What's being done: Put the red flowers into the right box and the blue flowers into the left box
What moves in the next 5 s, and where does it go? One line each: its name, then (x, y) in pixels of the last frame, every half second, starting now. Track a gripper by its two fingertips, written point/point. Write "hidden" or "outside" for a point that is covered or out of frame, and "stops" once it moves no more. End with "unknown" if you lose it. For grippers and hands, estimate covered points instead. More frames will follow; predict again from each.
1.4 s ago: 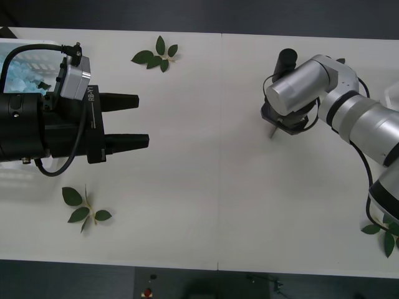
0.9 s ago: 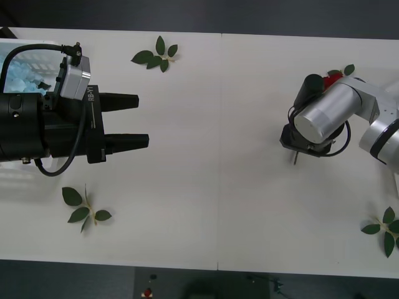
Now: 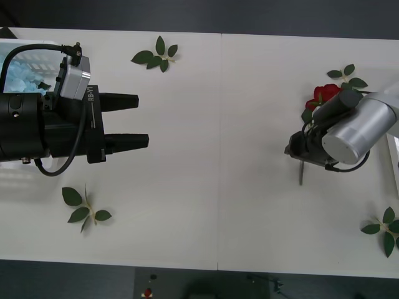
red rose with stem: (317, 126) (314, 122) (313, 119) (311, 116) (310, 114) (310, 112) (320, 95) hidden hidden hidden hidden
robot's right gripper: (288, 153)/(314, 160) (281, 113)/(308, 128) (276, 102)/(303, 116) (296, 106)/(325, 118) (292, 114)/(320, 127) (301, 119)/(305, 121) (303, 111)/(304, 111) outside outside outside (353, 83)/(352, 80)

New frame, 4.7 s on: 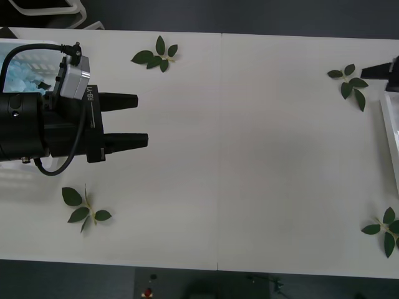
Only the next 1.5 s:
robot's right gripper: (361, 73)/(382, 85) (391, 89)/(372, 77) outside/(370, 133) (381, 172)/(352, 132)

